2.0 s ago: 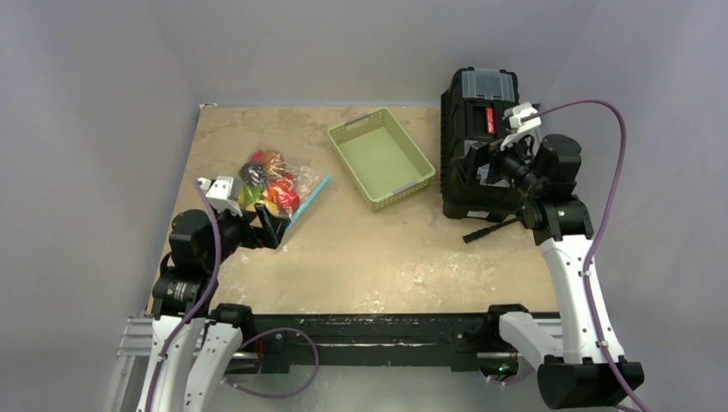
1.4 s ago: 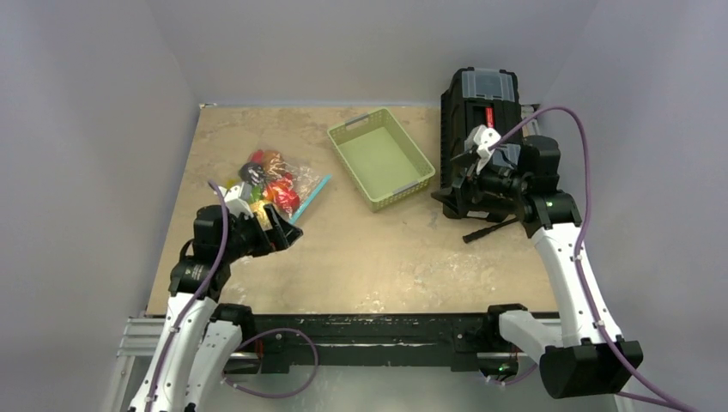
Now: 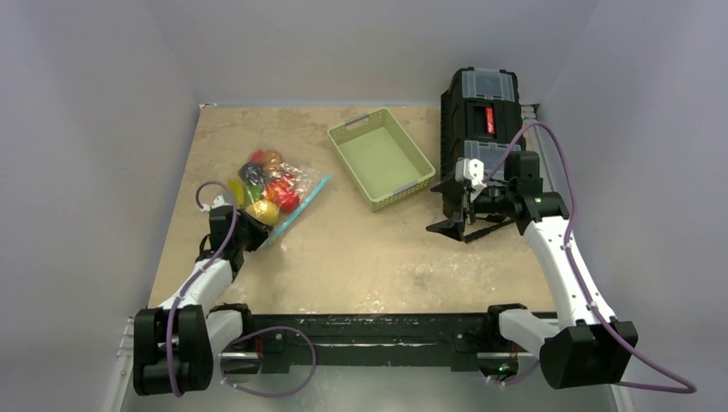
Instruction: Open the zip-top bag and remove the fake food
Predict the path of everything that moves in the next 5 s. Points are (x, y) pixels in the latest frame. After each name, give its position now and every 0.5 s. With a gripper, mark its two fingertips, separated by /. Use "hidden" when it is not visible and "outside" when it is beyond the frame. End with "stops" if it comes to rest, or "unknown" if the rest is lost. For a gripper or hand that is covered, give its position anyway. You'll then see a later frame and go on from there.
clear zip-top bag of fake food: (279, 191) (278, 193) (291, 210) (299, 221) (306, 227) (307, 231) (309, 232) (333, 236) (369, 244) (372, 239) (372, 239)
robot's left gripper: (271, 228)/(271, 228) (275, 224)/(275, 224) (286, 238)/(286, 238) (292, 248)/(292, 248) (302, 251)/(302, 251) (307, 246)/(307, 246) (308, 245)/(308, 245) (297, 240)/(310, 240) (294, 219)/(310, 237) (318, 224)/(336, 245) (311, 223)/(334, 241)
robot's right gripper: (426, 227)/(430, 192) (426, 236)/(426, 201) (417, 242)/(408, 205) (387, 252)/(369, 217) (356, 259)/(337, 225) (342, 251)/(334, 229) (334, 229)/(334, 229) (367, 218)/(367, 218) (386, 216)/(386, 216) (394, 210)/(394, 210) (393, 211)/(393, 211)

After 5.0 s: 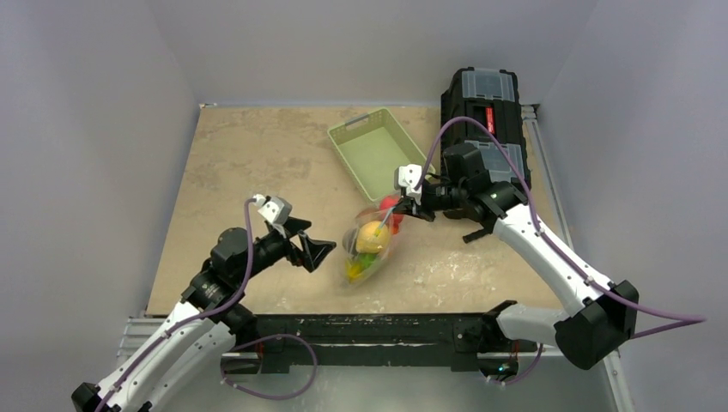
robot's left gripper: (312, 223)/(335, 242) (309, 225)/(333, 243) (316, 225)/(336, 248) (326, 224)/(344, 249) (360, 232)/(373, 266) (373, 232)/(375, 237) (367, 236)/(367, 236) (367, 238)/(367, 238) (367, 238)/(367, 238) (368, 238)/(368, 238) (361, 239)/(362, 240)
robot's right gripper: (393, 210)/(393, 210) (392, 212)/(392, 212) (392, 212)/(392, 212) (391, 213)/(391, 213) (389, 216)/(389, 216) (389, 216)/(389, 216) (391, 235)/(383, 207) (373, 251)/(364, 234) (366, 246)/(362, 238) (360, 240)/(359, 238) (359, 231)/(359, 231)

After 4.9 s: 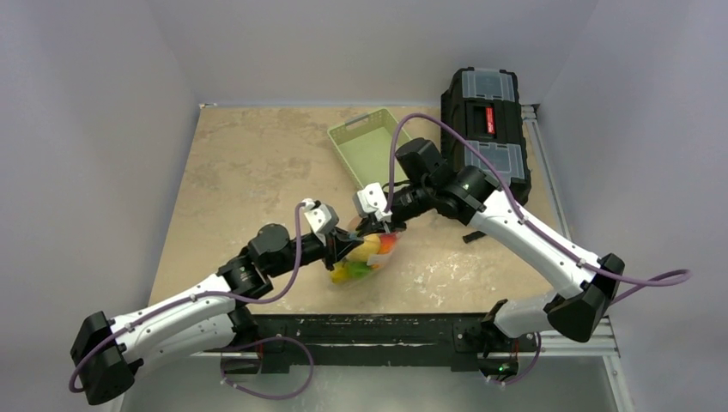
robot's left gripper: (363, 239)/(363, 239) (340, 224)/(355, 255) (351, 223)/(362, 246) (359, 227)/(364, 240) (362, 228)/(365, 236) (365, 227)/(368, 235) (362, 228)/(362, 228) (352, 228)/(352, 228) (350, 227)/(350, 227) (345, 226)/(345, 226) (342, 227)/(342, 227)
robot's right gripper: (358, 233)/(358, 233) (363, 228)/(363, 228) (364, 227)/(364, 227) (366, 226)/(366, 226) (367, 227)/(367, 227) (367, 227)/(367, 227) (366, 224)/(366, 224) (371, 219)/(371, 219) (375, 217)/(375, 217) (384, 211)/(384, 211) (389, 210)/(389, 210)

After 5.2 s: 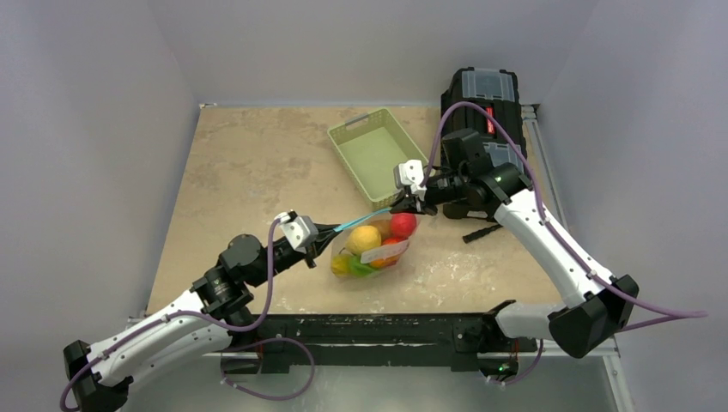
robot's right gripper: (391, 208)/(391, 208) (395, 206)/(395, 206) (398, 204)/(398, 204) (401, 202)/(401, 202) (405, 201)/(405, 201) (413, 198)/(413, 198) (425, 192)/(425, 192) (424, 214)/(423, 191) (386, 222)/(380, 197) (378, 211)/(376, 202) (379, 215)/(377, 205)

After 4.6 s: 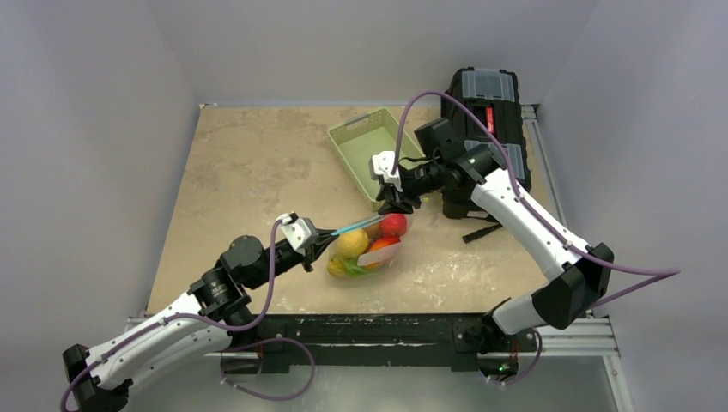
clear zip-top bag of fake food: (367, 244) (367, 244) (367, 244) (367, 244) (367, 244) (367, 244) (383, 241) (410, 230) (414, 233) (403, 238) (393, 241)
robot's left gripper: (339, 233)/(339, 233) (338, 233)/(338, 233) (338, 233)/(338, 233) (338, 233)/(338, 233) (338, 233)/(338, 233) (338, 233)/(338, 233) (334, 228)/(342, 239) (319, 220)/(340, 246) (338, 239)/(354, 254) (355, 257)/(367, 269) (352, 260)/(367, 266)
robot's right gripper: (378, 212)/(377, 203) (379, 216)/(377, 206) (380, 217)/(378, 206) (380, 215)/(378, 205) (380, 217)/(378, 210) (378, 214)/(378, 214) (381, 212)/(381, 212) (409, 192)/(409, 192) (418, 200)/(418, 200) (392, 233)/(392, 233) (383, 227)/(383, 227)

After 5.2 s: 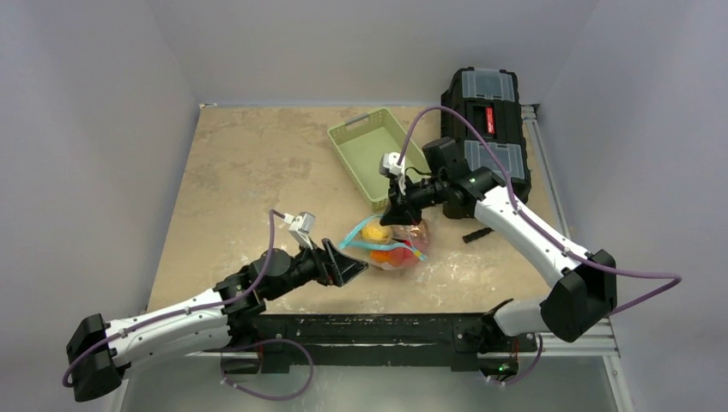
clear zip-top bag of fake food: (389, 242) (387, 240) (387, 240) (387, 242) (380, 244) (370, 246) (365, 247) (365, 247) (365, 247) (362, 249) (359, 252)
robot's left gripper: (351, 260)/(366, 264) (349, 256)/(365, 258) (350, 261)/(366, 260) (340, 243)/(351, 240) (332, 235)/(332, 235) (315, 235)/(315, 235) (323, 252)/(330, 250) (342, 256)/(348, 252) (342, 244)/(342, 244) (335, 255)/(335, 255) (321, 277)/(321, 277)
robot's right gripper: (381, 223)/(381, 223) (378, 219)/(378, 219) (376, 218)/(376, 218) (374, 221)/(374, 221) (368, 231)/(368, 231) (348, 235)/(348, 235) stops

